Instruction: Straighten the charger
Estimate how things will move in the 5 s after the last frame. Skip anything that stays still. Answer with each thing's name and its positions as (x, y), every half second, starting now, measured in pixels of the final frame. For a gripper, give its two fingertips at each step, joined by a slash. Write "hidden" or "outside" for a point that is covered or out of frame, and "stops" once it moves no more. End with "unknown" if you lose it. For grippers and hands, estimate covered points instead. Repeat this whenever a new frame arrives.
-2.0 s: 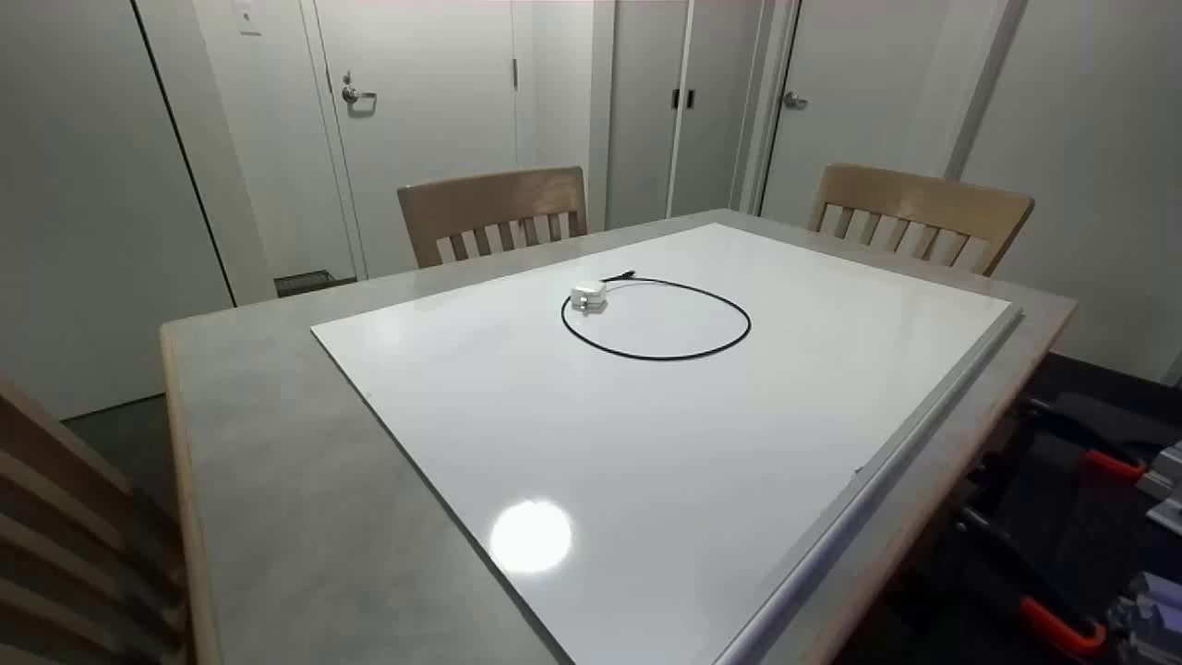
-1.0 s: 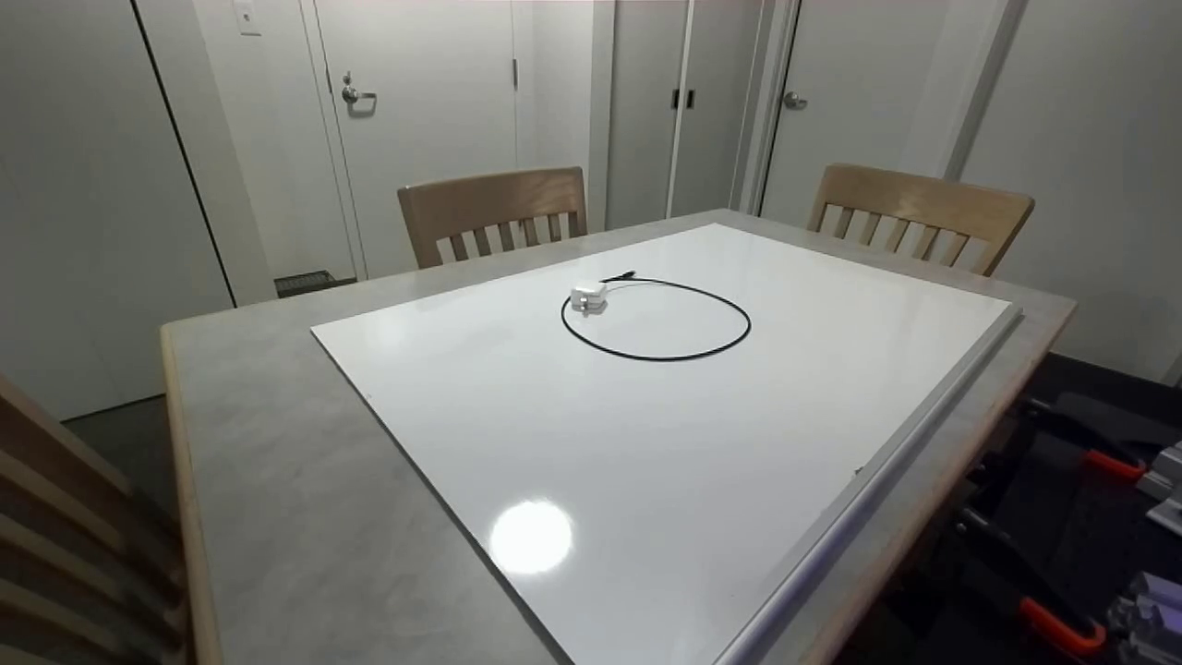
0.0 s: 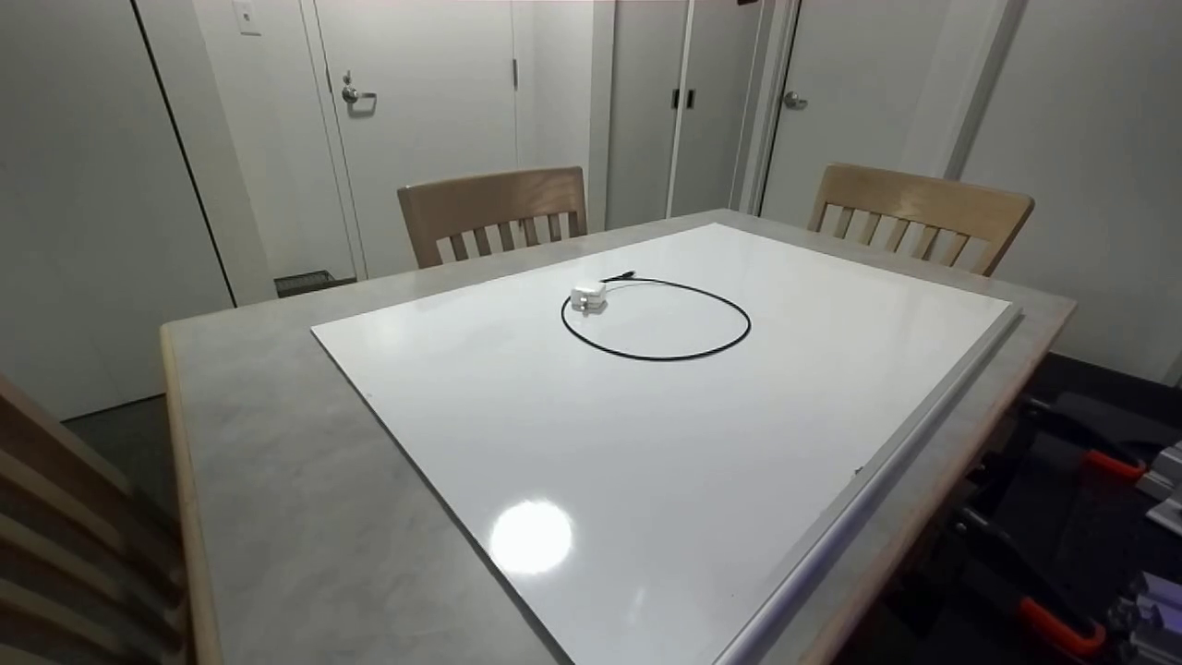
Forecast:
gripper: outside/(750, 2) (787, 13)/(733, 27) (712, 73)/(653, 89) (674, 112)/(612, 127) (678, 113)/(612, 131) (677, 151)/(608, 175) (677, 152)/(608, 176) (657, 186)/(593, 200) (641, 234)/(580, 243) (646, 246)/(586, 256) (643, 251)/(584, 258)

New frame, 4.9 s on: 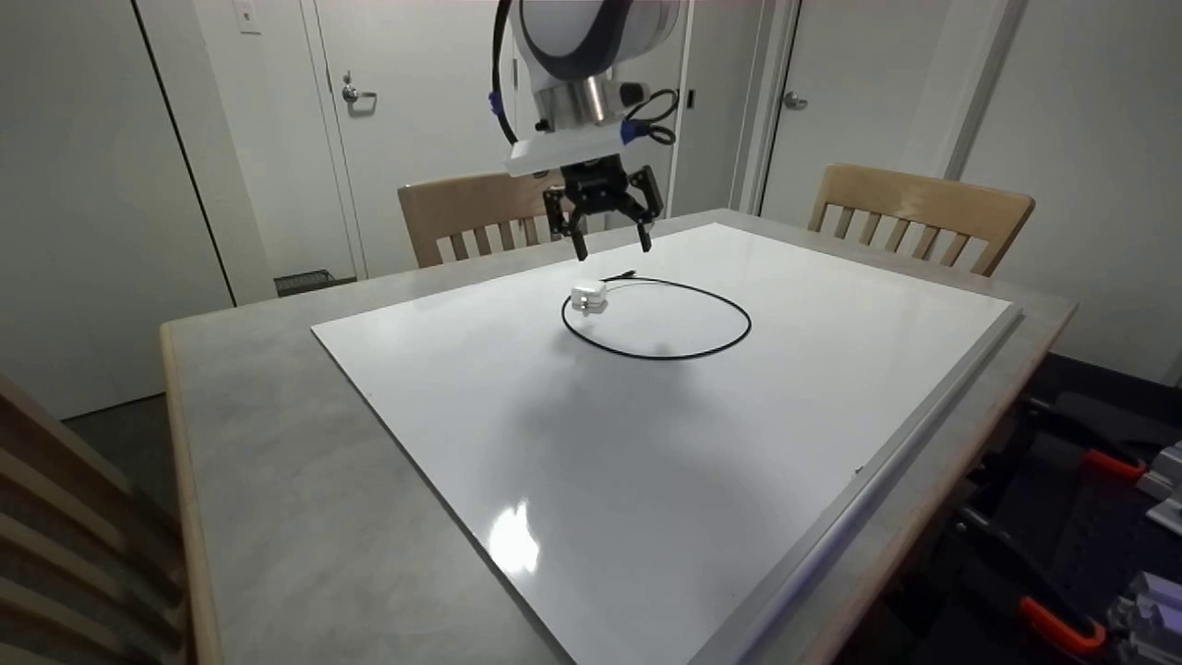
gripper: (644, 250)/(585, 259) (627, 267)/(573, 265) (597, 279)/(544, 265) (603, 287)/(548, 270) (627, 285)/(572, 269) (634, 290)/(579, 273) (632, 287)/(577, 270) (627, 293)/(572, 275) (634, 298)/(580, 280) (627, 292)/(574, 274) (619, 309)/(566, 292)

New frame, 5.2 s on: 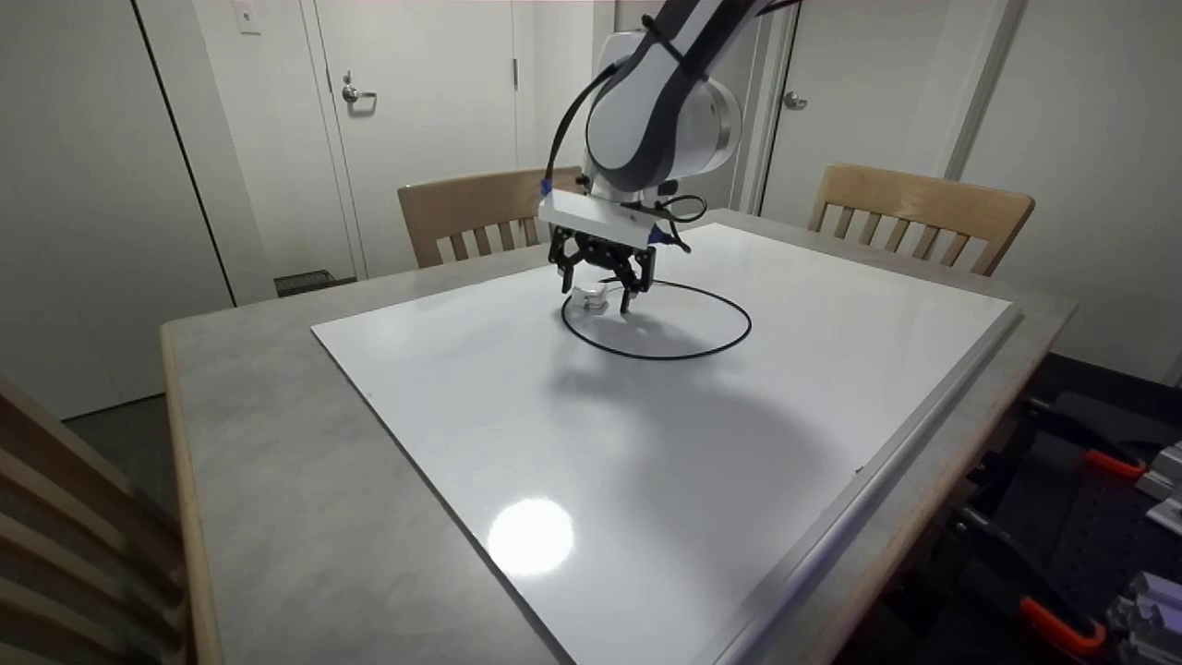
white charger with black cable: (656, 314) (656, 314) (659, 315) (663, 315) (667, 316) (671, 317) (674, 318) (679, 318) (686, 318) stops
gripper: (622, 309)/(568, 292) (625, 305)/(574, 288) (609, 301)/(579, 291) (614, 301)/(585, 292) (633, 300)/(607, 291) (633, 302)/(610, 290) (638, 302)/(616, 290) (647, 298)/(626, 286) (685, 290)/(671, 276) (702, 286)/(694, 271) (707, 285)/(701, 270)

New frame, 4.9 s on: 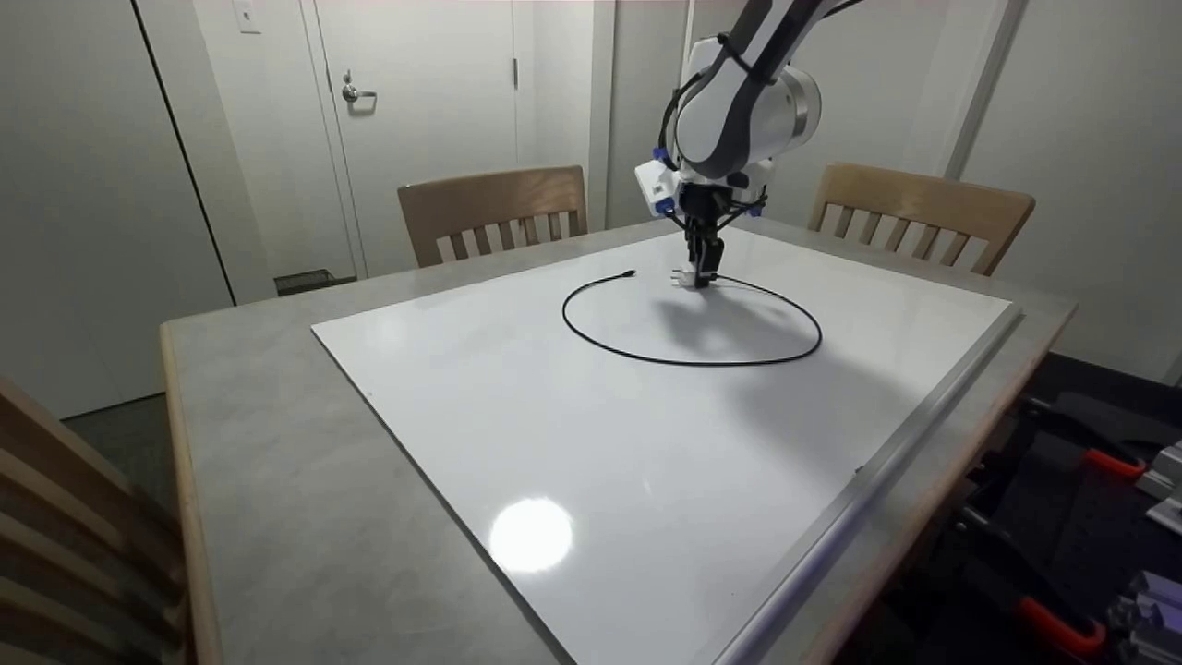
white charger with black cable: (693, 318) (696, 317) (698, 316) (701, 317) (704, 318) (706, 318) (708, 318) (712, 318) (726, 321) stops
gripper: (702, 286)/(694, 271) (739, 279)/(739, 263) (753, 276)/(759, 261) (759, 276)/(769, 263) (777, 275)/(797, 269) (804, 273)/(829, 271) (807, 272)/(832, 270) (826, 273)/(853, 274) (868, 282)/(898, 284) (854, 279)/(899, 281) (852, 257)/(906, 253)

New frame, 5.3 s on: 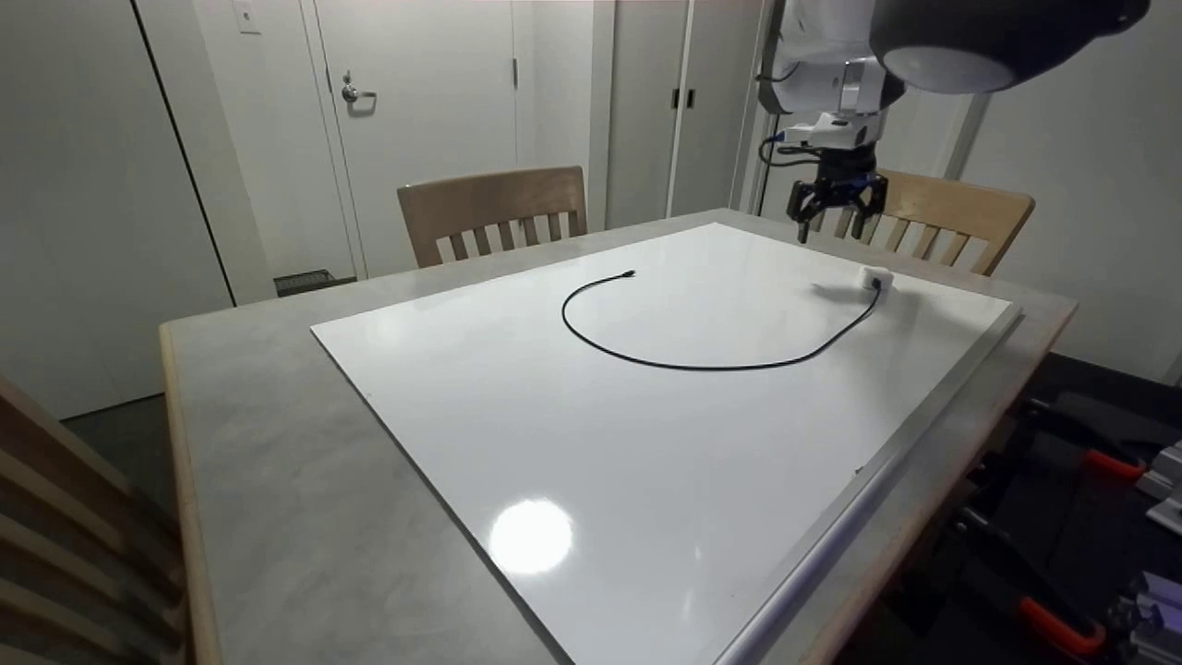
gripper: (810, 242)/(859, 237) (733, 235)/(774, 227) (711, 237)/(739, 226) (706, 237)/(723, 229) (703, 241)/(717, 232) (683, 237)/(693, 230) (654, 245)/(651, 236) (655, 249)/(649, 240) (655, 252)/(637, 242) (643, 259)/(617, 248) (642, 263)/(615, 252)

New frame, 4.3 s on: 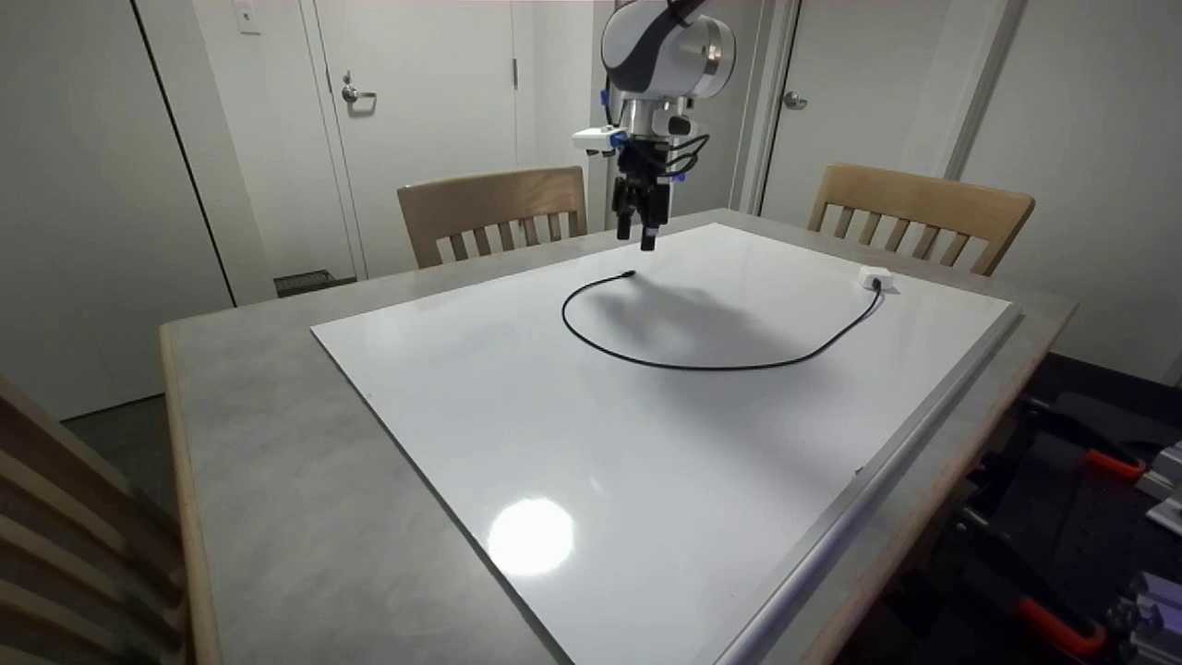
gripper: (648, 252)/(625, 241) (643, 261)/(616, 250) (630, 263)/(601, 248) (634, 272)/(598, 255) (649, 281)/(612, 265) (649, 284)/(621, 272) (638, 280)/(630, 276) (631, 278)/(627, 277) (630, 278)/(627, 277) (626, 267)/(622, 265) (602, 269)/(598, 268)

